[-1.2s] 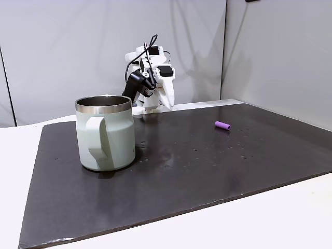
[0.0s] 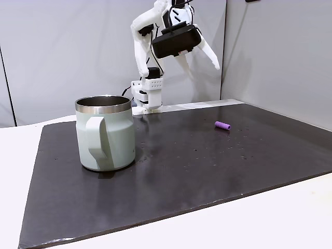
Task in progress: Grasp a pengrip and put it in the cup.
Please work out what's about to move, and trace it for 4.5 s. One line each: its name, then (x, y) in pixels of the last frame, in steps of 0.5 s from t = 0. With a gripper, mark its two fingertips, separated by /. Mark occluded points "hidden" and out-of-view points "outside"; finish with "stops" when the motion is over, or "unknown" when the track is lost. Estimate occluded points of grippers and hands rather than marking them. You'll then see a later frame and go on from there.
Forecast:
purple pen grip: (223, 126) (223, 126) (223, 126) (223, 126) (223, 126) (221, 126) (218, 104) (186, 90) (147, 79) (107, 68)
white robot gripper: (192, 80)/(218, 69) (200, 87)/(229, 83) (204, 112)/(228, 109) (210, 123)/(231, 118) (218, 127)/(231, 123) (218, 128)/(225, 125) (214, 107)/(223, 104) (181, 93)/(191, 90) (142, 82)/(151, 80) (102, 71)/(112, 69)

